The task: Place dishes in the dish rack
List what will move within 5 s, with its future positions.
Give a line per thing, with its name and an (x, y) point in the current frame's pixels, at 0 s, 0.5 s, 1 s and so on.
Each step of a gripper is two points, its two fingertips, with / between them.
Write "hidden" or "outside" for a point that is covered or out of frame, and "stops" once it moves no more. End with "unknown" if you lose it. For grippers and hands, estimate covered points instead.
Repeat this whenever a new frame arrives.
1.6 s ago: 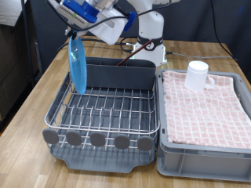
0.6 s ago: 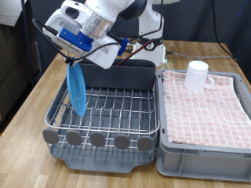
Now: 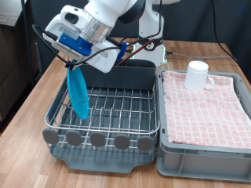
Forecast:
blue plate: (78, 92) (78, 95) (78, 98) stops
gripper: (67, 69)/(68, 69) (69, 72)/(70, 72) (64, 70)/(80, 77) (61, 68)/(89, 76) (58, 51)/(88, 58) (63, 47)/(93, 53) (96, 48)/(125, 51) (111, 48)/(139, 48) (144, 49)/(171, 46) (155, 47)/(180, 43) (189, 44)/(210, 39)

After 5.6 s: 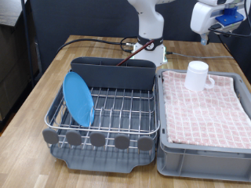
gripper: (206, 43)/(224, 37) (220, 43)/(234, 36) (221, 48)/(235, 41) (220, 68)/(233, 60) (220, 74)/(230, 65) (218, 83)/(228, 73) (216, 88)/(225, 79) (213, 90)/(221, 79) (211, 90)/(218, 79) (208, 90)/(216, 79) (208, 89)/(213, 82)

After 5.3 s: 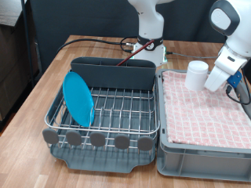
white mug: (198, 76) (200, 70) (202, 65) (203, 62) (200, 66) (195, 71) (184, 74) (175, 79) (169, 88) (166, 97) (161, 105)
gripper: (210, 86)/(212, 84) (213, 81)/(213, 80) (216, 74)/(216, 73) (217, 72)/(218, 72) (211, 76)/(213, 75) (208, 83)/(210, 83) (197, 84)/(199, 85) (179, 90)/(182, 90) (179, 96)/(182, 97) (174, 109)/(177, 110) (165, 115)/(168, 116)

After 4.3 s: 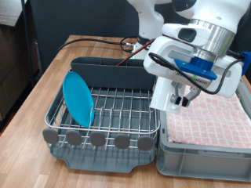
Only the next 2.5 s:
white mug: (167, 94) (164, 102) (156, 111) (149, 122) (147, 136) (144, 151)
gripper: (176, 105)/(179, 106) (170, 113)/(173, 114) (158, 121)/(161, 122) (149, 132)/(153, 133) (148, 143)/(151, 144) (146, 148)/(154, 150)

